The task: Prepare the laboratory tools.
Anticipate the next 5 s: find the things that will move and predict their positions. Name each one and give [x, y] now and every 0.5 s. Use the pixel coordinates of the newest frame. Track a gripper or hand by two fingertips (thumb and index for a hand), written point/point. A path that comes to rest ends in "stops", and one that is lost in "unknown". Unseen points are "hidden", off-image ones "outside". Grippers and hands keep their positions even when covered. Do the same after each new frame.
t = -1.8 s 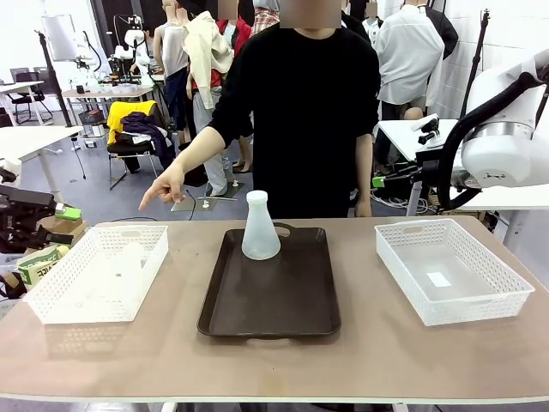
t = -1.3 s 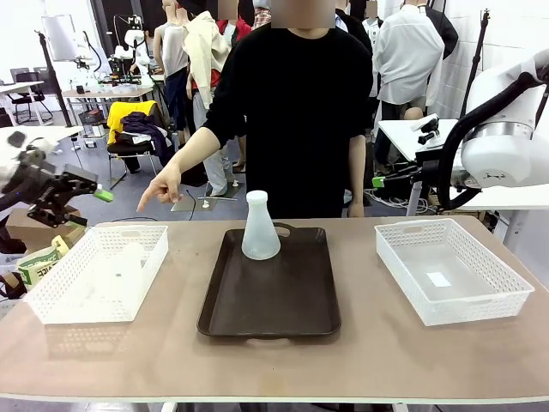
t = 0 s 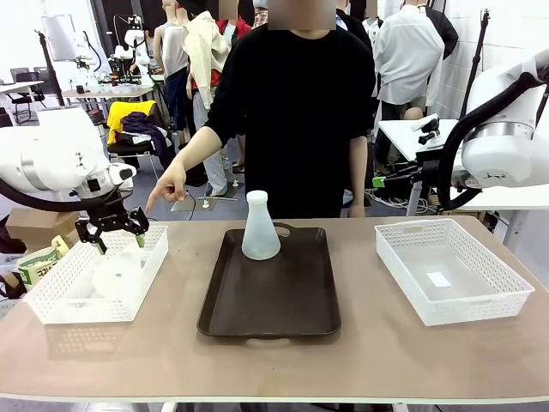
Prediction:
large translucent conical flask: [120, 272] [120, 272] [120, 272] [120, 272] [120, 272] [118, 272] [118, 272] [118, 272] [118, 272] [117, 271] [112, 255]
hand on the left: [179, 197]/[147, 212] [182, 197]/[150, 211] [184, 197]/[152, 210] [186, 197]/[155, 209] [207, 196]/[195, 200] [238, 209]/[234, 214] [240, 214]/[235, 219] [243, 216]/[238, 222] [246, 216]/[241, 222] stops
robot's left gripper: [141, 246]/[105, 252] [145, 244]/[111, 249] [151, 248]/[118, 252] [147, 254]/[118, 257] [140, 256]/[120, 258] [140, 256]/[119, 258] [140, 256]/[119, 258] [140, 256]/[119, 258] [140, 256]/[119, 258] [139, 254]/[118, 256] [129, 230]/[107, 231]

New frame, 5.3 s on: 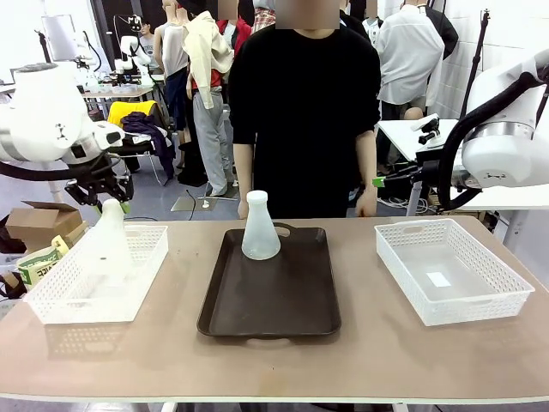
large translucent conical flask: [108, 243] [106, 242] [106, 242] [106, 241] [133, 214] [166, 205] [172, 215] [188, 239] [227, 245] [246, 254] [257, 263]
hand on the left: [249, 215]/[244, 221] [255, 215]/[250, 221] [251, 215]/[247, 221] [248, 215]/[244, 221] [244, 216]/[239, 223] [240, 219]/[235, 226] [235, 219]/[230, 226] [231, 220]/[227, 227] [229, 221]/[225, 229] stops
hand on the right: [358, 213]/[362, 218] [327, 169]/[323, 176] [314, 186]/[312, 203] [300, 203]/[301, 229] [297, 204]/[298, 233] [297, 205]/[298, 235] [297, 208]/[300, 238] [297, 209]/[300, 240] [296, 213]/[300, 244] [295, 216]/[298, 248] [295, 218]/[297, 251]
robot's left gripper: [125, 213]/[103, 214] [123, 210]/[101, 213] [123, 205]/[101, 208] [125, 206]/[103, 210] [146, 165]/[130, 169] [182, 158]/[176, 164] [187, 163]/[181, 171] [207, 196]/[202, 200] [241, 201]/[240, 196] [258, 220]/[260, 210] [265, 233]/[268, 222]

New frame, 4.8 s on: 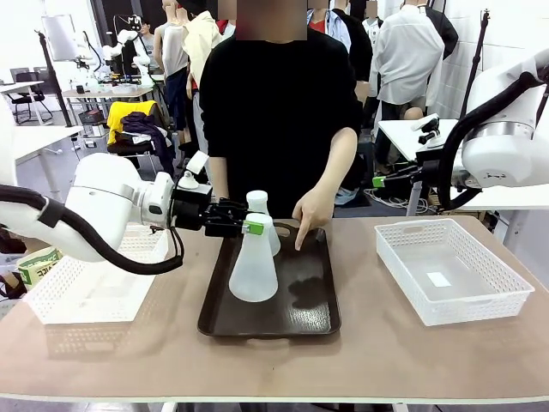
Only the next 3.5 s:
large translucent conical flask: [254, 262] [262, 264] [262, 272] stops
hand on the right: [295, 217]/[297, 250] [296, 220]/[298, 253] [295, 221]/[297, 255] [302, 204]/[304, 229] [318, 200]/[322, 213] [334, 215]/[340, 222] [333, 220]/[337, 227] [332, 222]/[335, 229]
robot's left gripper: [262, 229]/[264, 218] [269, 233]/[272, 221] [269, 241]/[272, 230] [263, 239]/[268, 221] [252, 247]/[259, 231] stops

